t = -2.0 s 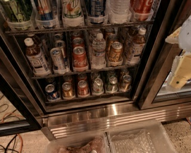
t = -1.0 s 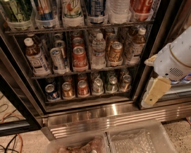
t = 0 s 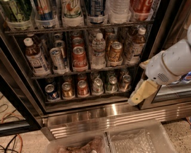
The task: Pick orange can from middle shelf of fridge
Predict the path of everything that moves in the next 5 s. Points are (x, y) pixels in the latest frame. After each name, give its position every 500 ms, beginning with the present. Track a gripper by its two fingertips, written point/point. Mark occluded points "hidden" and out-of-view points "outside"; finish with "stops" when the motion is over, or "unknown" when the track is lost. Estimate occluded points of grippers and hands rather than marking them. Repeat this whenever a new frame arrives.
robot gripper with yellow fingers: (130, 103)/(140, 65) (117, 99)/(134, 67) (107, 94)/(129, 69) (106, 91)/(129, 66) (102, 91)/(127, 68) (101, 87)/(129, 66) (100, 82)/(131, 65) (103, 80)/(135, 64) (100, 78)/(132, 64) (97, 75)/(130, 63) (97, 73)/(130, 63)

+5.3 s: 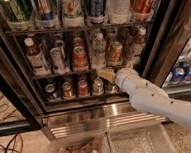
robot gripper with yellow fingers: (97, 71)/(130, 62) (101, 69)/(126, 61) (102, 68)/(124, 60) (103, 64)/(125, 57) (105, 60)/(125, 53) (105, 57)/(125, 50) (107, 56)/(124, 50) (108, 55)/(123, 51) (107, 55)/(122, 51) (107, 54)/(122, 49) (108, 54)/(124, 48)

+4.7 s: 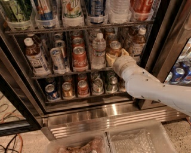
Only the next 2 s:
orange LaCroix can: (114, 52) (116, 52) (119, 59) (115, 65) (109, 69)
robot gripper with yellow fingers: (107, 54)/(122, 49) (108, 54)/(125, 48) (110, 61)/(128, 54) (107, 70)/(124, 60) (101, 76)/(118, 64)

